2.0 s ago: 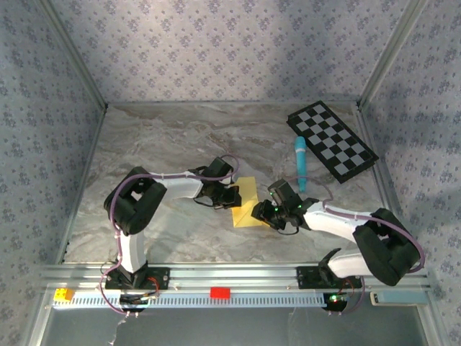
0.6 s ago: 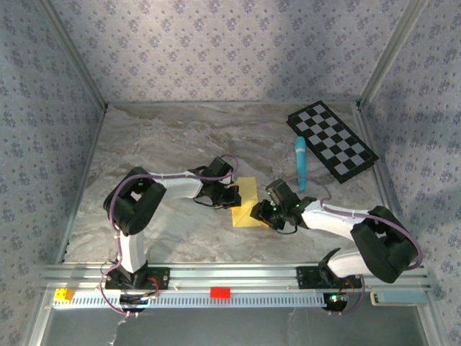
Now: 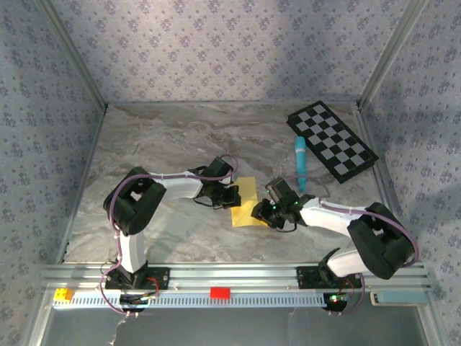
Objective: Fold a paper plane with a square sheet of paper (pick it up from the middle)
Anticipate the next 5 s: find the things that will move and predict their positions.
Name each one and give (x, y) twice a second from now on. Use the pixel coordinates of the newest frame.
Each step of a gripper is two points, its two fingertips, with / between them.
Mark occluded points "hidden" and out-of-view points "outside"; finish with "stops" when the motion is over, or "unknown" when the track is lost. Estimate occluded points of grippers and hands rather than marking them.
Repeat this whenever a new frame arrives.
yellow paper sheet: (245, 203) (244, 201) (243, 200) (243, 201) (243, 201) (243, 201) (245, 199) (251, 189) (256, 180) (257, 187) (244, 198)
robot's left gripper: (239, 206)/(239, 206) (239, 206)/(239, 206) (239, 206)/(239, 206) (239, 205)/(239, 205) (238, 206)/(238, 206) (238, 206)/(238, 206) (238, 206)/(238, 206) (237, 199)/(241, 198) (207, 184)/(214, 182) (169, 185)/(176, 180) (151, 187)/(159, 181)
robot's right gripper: (253, 216)/(260, 220) (249, 212)/(256, 216) (247, 200)/(253, 205) (248, 202)/(255, 208) (249, 200)/(253, 204) (248, 200)/(252, 203) (248, 198)/(250, 200) (250, 196)/(250, 196) (262, 177)/(262, 177) (259, 182)/(259, 182) (224, 203)/(234, 198)

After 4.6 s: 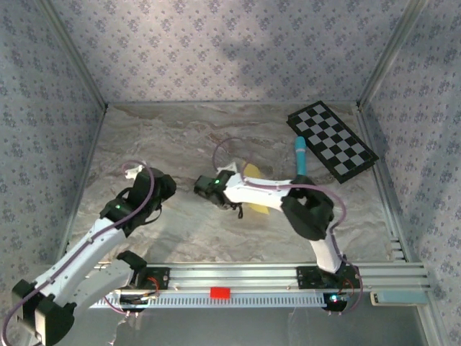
yellow paper sheet: (256, 189) (241, 200) (240, 200) (240, 200) (240, 200) (240, 199) (240, 199) (241, 198) (237, 196) stops
robot's left gripper: (162, 186)/(170, 181) (154, 188)/(162, 182) (199, 190)/(206, 187) (215, 193)/(222, 190) (220, 199)/(227, 194) (224, 200)/(230, 195) (226, 203)/(230, 201) (229, 200)/(229, 200) (224, 197)/(224, 197) stops
robot's right gripper: (250, 187)/(250, 187) (226, 201)/(238, 197) (253, 207)/(254, 207) (248, 209)/(249, 209) (249, 214)/(250, 215) (249, 214)/(250, 215) (249, 214)/(250, 215) (247, 212)/(250, 214) (235, 211)/(248, 208) (220, 224)/(231, 210) (227, 215)/(230, 211)

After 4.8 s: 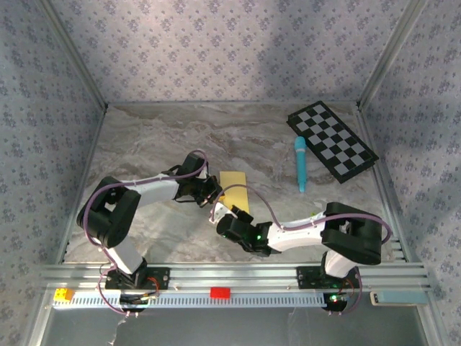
robot's left gripper: (224, 197)/(224, 197) (223, 197)/(224, 196) (210, 188)/(216, 183) (220, 171)/(224, 168) (234, 185)/(236, 184) (231, 194)/(232, 193) stops
robot's right gripper: (224, 217)/(230, 210) (229, 213)/(229, 213) (232, 208)/(232, 207) (227, 215)/(227, 215) (226, 217)/(226, 217) (229, 218)/(229, 218) (234, 211)/(234, 211) (238, 212)/(238, 212) stops

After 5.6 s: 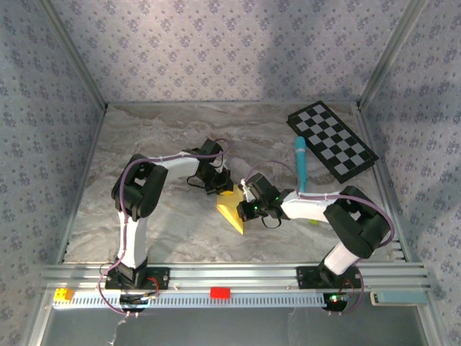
robot's left gripper: (232, 193)/(232, 193) (232, 193)/(232, 193) (232, 193)/(232, 193) (231, 192)/(233, 192) (222, 178)/(225, 177) (224, 205)/(224, 205) (230, 206)/(230, 206) (229, 209)/(229, 209) (228, 211)/(228, 211) stops
robot's right gripper: (239, 212)/(239, 212) (238, 212)/(239, 212) (239, 212)/(239, 212) (239, 213)/(239, 213) (238, 212)/(238, 212) (238, 212)/(238, 212) (238, 212)/(238, 212) (238, 212)/(238, 212) (238, 212)/(238, 212) (238, 212)/(238, 212) (237, 204)/(244, 203)

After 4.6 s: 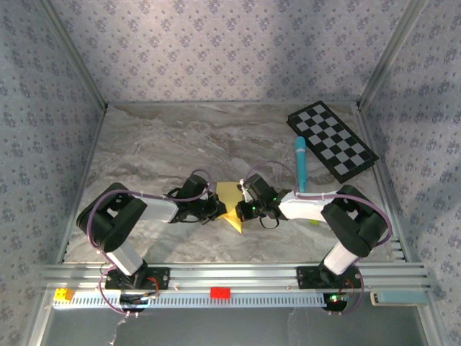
robot's right gripper: (238, 212)/(238, 212) (236, 206)/(240, 206) (227, 221)/(227, 221) (228, 225)/(229, 225) (231, 227)/(232, 227) (233, 228)/(234, 228) (235, 230)/(237, 230) (228, 219)/(229, 219) (232, 224)/(232, 224) stops

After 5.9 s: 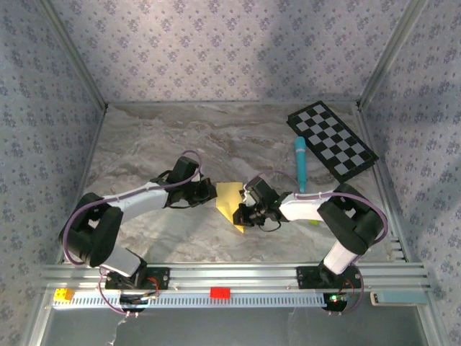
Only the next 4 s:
robot's left gripper: (216, 196)/(217, 196) (225, 209)/(225, 209) (225, 209)/(225, 209) (225, 209)/(225, 209) (225, 209)/(225, 209) (225, 209)/(225, 209) (225, 209)/(225, 209) (227, 202)/(227, 202) (226, 211)/(226, 211)
robot's right gripper: (234, 223)/(234, 223) (234, 223)/(234, 223) (227, 215)/(228, 216) (232, 221)/(234, 221) (238, 223)/(239, 223) (241, 227)/(242, 227) (232, 218)/(233, 219) stops

